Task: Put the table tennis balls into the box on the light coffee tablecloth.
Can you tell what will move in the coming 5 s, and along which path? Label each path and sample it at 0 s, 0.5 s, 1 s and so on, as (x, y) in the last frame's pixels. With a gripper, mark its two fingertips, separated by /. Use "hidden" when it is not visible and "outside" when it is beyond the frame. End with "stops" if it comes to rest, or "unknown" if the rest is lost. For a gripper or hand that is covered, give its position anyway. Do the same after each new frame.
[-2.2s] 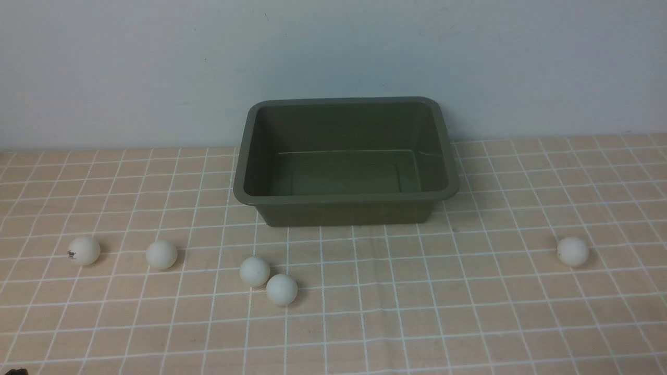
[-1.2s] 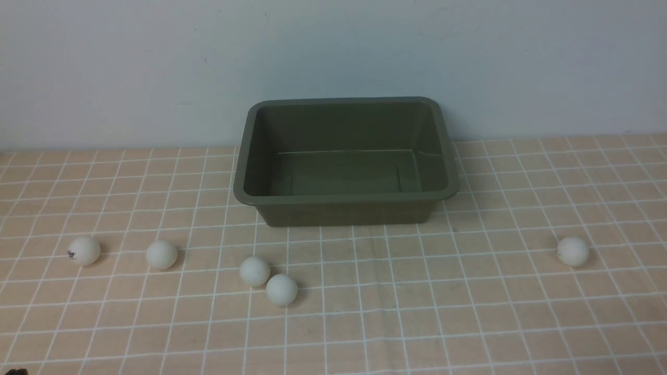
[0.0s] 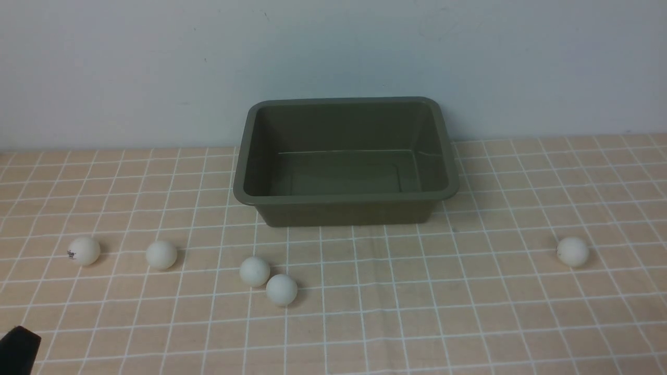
robot's left gripper: (26, 338)/(26, 338) outside outside (13, 268)/(13, 268) (33, 314)/(40, 314) (8, 324)/(61, 328) outside/(58, 241) (27, 263)/(71, 243) (32, 221)/(72, 207) (42, 231)/(80, 219) (64, 251)/(102, 243)

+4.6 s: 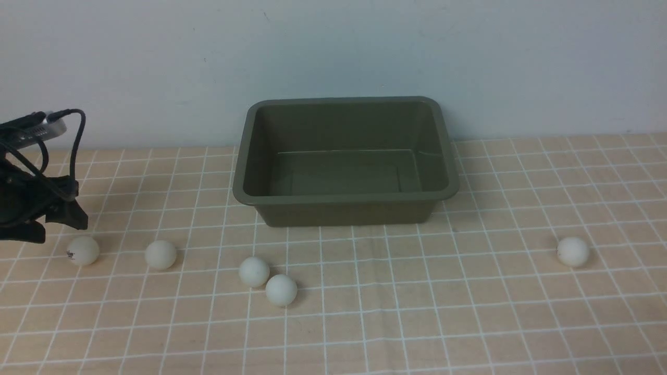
white table tennis ball with logo: (83, 251) (83, 251) (83, 251) (84, 251) (111, 194) (232, 145) hidden hidden (321, 197) (319, 200) (316, 202)
robot's left gripper: (44, 235)/(82, 223) (63, 251)/(101, 243) (61, 247)/(99, 239) (69, 256)/(104, 249) (79, 221)/(104, 214) (237, 126)/(258, 121) (316, 167)/(337, 173) (316, 171)/(336, 181) (310, 139)/(338, 153) (134, 140)/(173, 148) (116, 236)/(155, 237)

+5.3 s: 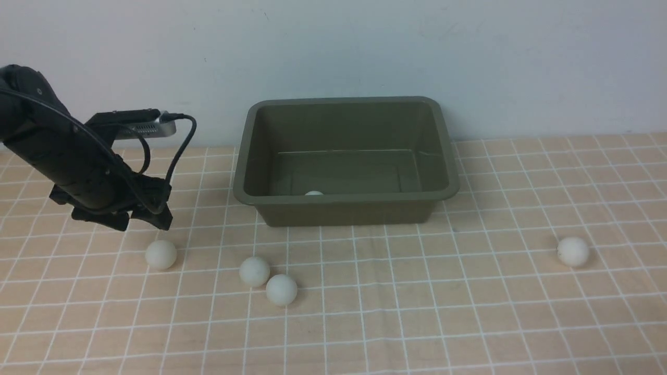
white table tennis ball: (160, 254) (169, 235) (178, 215) (234, 155) (282, 164) (288, 195) (285, 201) hidden hidden hidden hidden
white table tennis ball: (254, 272) (254, 272) (254, 272) (254, 272) (254, 272) (254, 272) (254, 272) (254, 272) (254, 272) (254, 272) (256, 253)
robot's left gripper: (130, 225)/(167, 224) (142, 252)/(177, 251) (155, 254)/(180, 252) (225, 139)/(246, 134) (296, 169)/(316, 174) (293, 161)/(325, 170) (210, 82)/(255, 97) (164, 218)/(214, 231) (219, 251)/(264, 254) (228, 263)/(271, 266) (234, 268)/(269, 270)

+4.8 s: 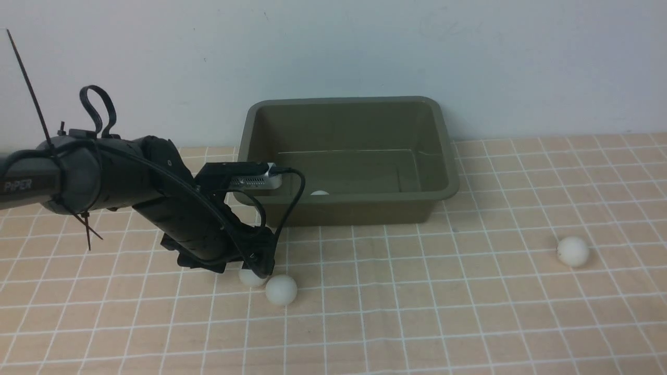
white table tennis ball: (254, 272) (259, 225) (264, 179) (272, 151) (286, 150) (300, 150) (319, 151) (339, 153) (360, 154) (381, 151) (374, 152)
robot's left gripper: (230, 267)/(272, 269) (239, 271)/(265, 273) (241, 205)/(266, 210) (270, 165)/(293, 170) (280, 168)/(308, 174) (278, 137)/(309, 144) (226, 172)/(264, 177) (237, 270)/(272, 275) (277, 268)/(308, 288) (257, 272)/(290, 293) (265, 287)/(289, 301)

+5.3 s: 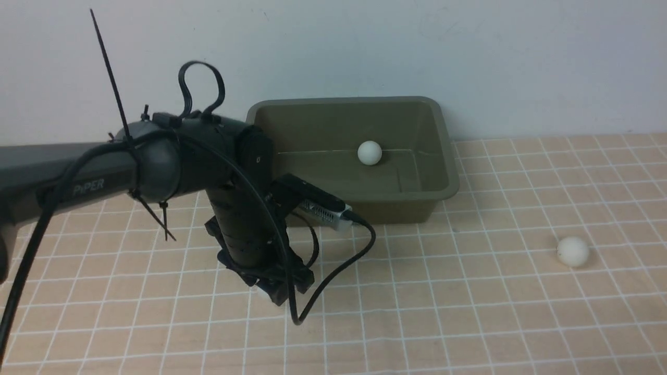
white table tennis ball: hidden hidden hidden (350, 181) (364, 181) (386, 181) (409, 180) (407, 175) (406, 169) (405, 171) (404, 175)
robot's left gripper: (259, 286)/(282, 302) (305, 140)/(329, 155) (321, 157)/(345, 168) (311, 162)/(337, 173) (295, 147)/(321, 160) (248, 27)/(248, 27) (181, 16)/(181, 16) (101, 187)/(101, 187) (24, 254)/(24, 254) (15, 288)/(15, 288) outside
robot's right gripper: outside outside outside outside outside outside outside outside outside outside (643, 167)/(644, 167)

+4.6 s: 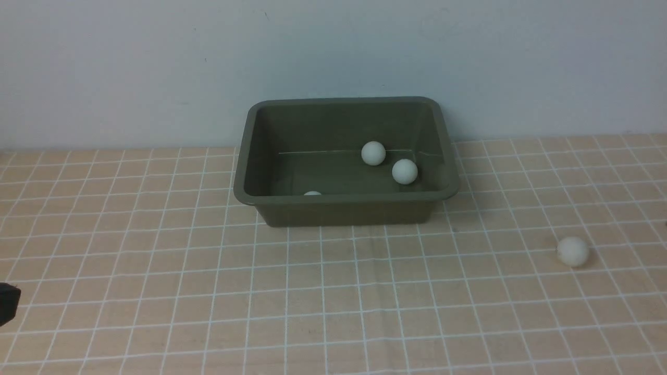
white table tennis ball: (573, 251) (573, 251) (573, 251) (573, 251) (573, 251) (573, 251) (573, 251) (574, 243) (531, 195) (429, 137) hidden
robot's left gripper: (12, 296)/(12, 296) outside outside (6, 368)/(6, 368) stops
robot's right gripper: outside (646, 172)/(647, 172) (613, 222)/(614, 222) (584, 243)/(605, 247) (569, 215)/(616, 221) (558, 227)/(606, 223) (552, 241)/(598, 236) (548, 257)/(588, 252) (546, 182)/(575, 181) (406, 140)/(428, 141) (385, 154)/(415, 152)

